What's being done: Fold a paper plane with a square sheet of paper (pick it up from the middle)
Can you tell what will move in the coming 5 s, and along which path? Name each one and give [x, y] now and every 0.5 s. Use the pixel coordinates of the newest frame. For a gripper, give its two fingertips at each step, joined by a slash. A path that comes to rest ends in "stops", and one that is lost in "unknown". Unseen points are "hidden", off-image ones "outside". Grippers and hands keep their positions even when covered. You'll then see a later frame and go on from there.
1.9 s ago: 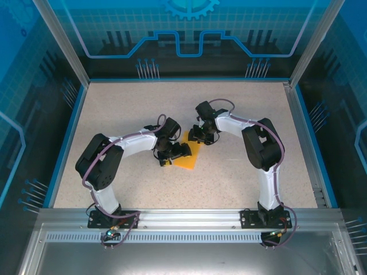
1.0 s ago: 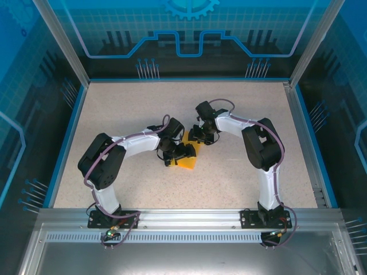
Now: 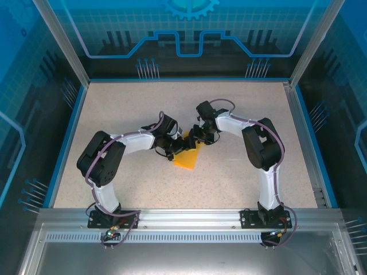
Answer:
robot's left gripper: [182, 157]/[195, 150] [183, 160]/[193, 154] [188, 152]/[198, 147] [188, 154]/[196, 149] [188, 153]/[194, 149] [188, 153]/[194, 149] [189, 152]/[194, 149] [192, 152]/[197, 150] [191, 155]/[196, 152] [191, 157]/[195, 154] [190, 158]/[194, 155]
robot's right gripper: [191, 141]/[199, 143] [191, 141]/[199, 143] [193, 141]/[198, 143] [197, 139]/[201, 141] [197, 147]/[201, 149] [197, 151]/[198, 151] stops

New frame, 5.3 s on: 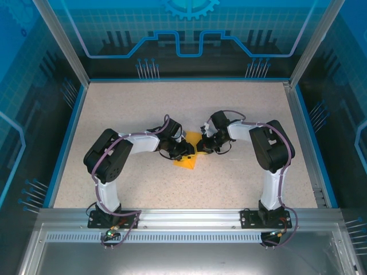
robot's left gripper: [190, 158]/[194, 155] [189, 159]/[193, 156] [189, 159]/[193, 157] [189, 159]/[192, 157] [189, 159]/[192, 157] [189, 153]/[192, 151] [186, 155]/[189, 154] [180, 147]/[183, 146] [188, 149]/[190, 148] [186, 151]/[189, 150] [180, 147]/[182, 146]

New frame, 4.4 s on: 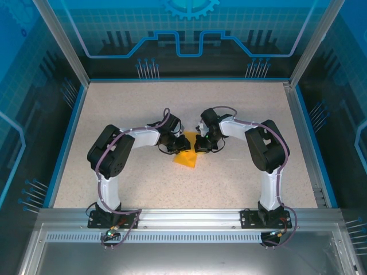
robot's left gripper: [186, 151]/[189, 150] [182, 148]/[185, 147] [181, 141]/[184, 140] [186, 151]/[188, 150] stops
robot's right gripper: [197, 153]/[197, 153] [197, 153]/[197, 153] [197, 153]/[197, 153] [197, 153]/[197, 153] [194, 148]/[195, 148] [188, 162]/[188, 162] [190, 165]/[190, 165] [190, 165]/[191, 165] [194, 169]/[194, 169] [188, 158]/[188, 158] [191, 163]/[191, 163]

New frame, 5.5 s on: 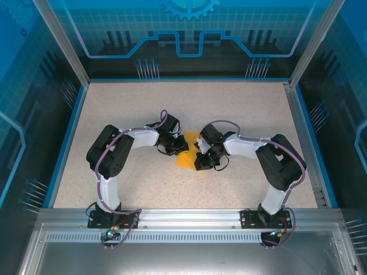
robot's left gripper: [186, 152]/[187, 152] [186, 152]/[188, 151] [190, 158]/[191, 157] [189, 158]/[191, 157] [186, 154]/[187, 154] [182, 150]/[183, 149] [174, 139]/[176, 138] [164, 144]/[173, 138] [170, 151]/[179, 143] [179, 153]/[185, 147] [186, 151]/[191, 147]
robot's right gripper: [197, 169]/[197, 169] [194, 165]/[194, 165] [194, 165]/[194, 165] [194, 165]/[194, 165] [195, 166]/[195, 166] [195, 166]/[195, 166] [194, 165]/[194, 165] [195, 142]/[202, 143] [195, 149]/[199, 149] [197, 150]/[198, 150] [198, 150]/[198, 150]

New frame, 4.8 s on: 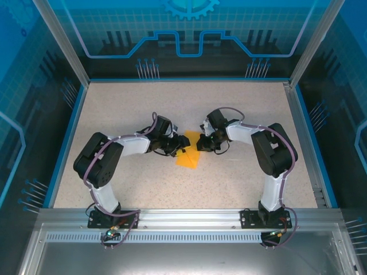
orange folded paper: [190, 149] [191, 149] [191, 149] [191, 149] [190, 143] [181, 133] [162, 124] [166, 125] [175, 132] [179, 136] [179, 137]
robot's left gripper: [185, 151]/[190, 147] [184, 153]/[190, 148] [187, 148]/[192, 145] [187, 151]/[190, 149] [189, 148]/[189, 148] [177, 125]/[177, 125] [167, 122]/[167, 122] [176, 136]/[176, 136] [179, 139]/[189, 142] [159, 132]/[178, 127] [136, 150]/[151, 138]
robot's right gripper: [198, 150]/[198, 150] [198, 150]/[199, 150] [199, 150]/[199, 150] [198, 150]/[200, 150] [203, 135]/[211, 137] [218, 131]/[236, 136] [226, 132]/[243, 140] [229, 132]/[246, 141] [229, 132]/[246, 141] [207, 127]/[225, 132] [163, 131]/[178, 132]

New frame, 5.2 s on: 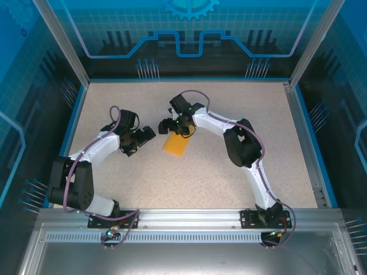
orange folded paper: [179, 137] [187, 142] [194, 146] [194, 146] [194, 146] [194, 146] [194, 146] [194, 146] [194, 146] stops
robot's left gripper: [136, 149]/[152, 137] [140, 148]/[155, 136] [165, 143]/[174, 136] [189, 142]/[195, 139] [184, 146]/[190, 143] [184, 146]/[190, 143] [184, 146]/[190, 143] [184, 146]/[190, 143] [184, 146]/[190, 143] [187, 143]/[193, 139] [187, 146]/[193, 143]
robot's right gripper: [161, 133]/[176, 134] [172, 147]/[184, 142] [193, 137]/[206, 139] [202, 149]/[214, 156] [198, 153]/[209, 160] [195, 154]/[206, 160] [193, 157]/[203, 162] [195, 156]/[202, 161] [198, 157]/[201, 159] [204, 161]/[204, 161] [203, 163]/[203, 163]

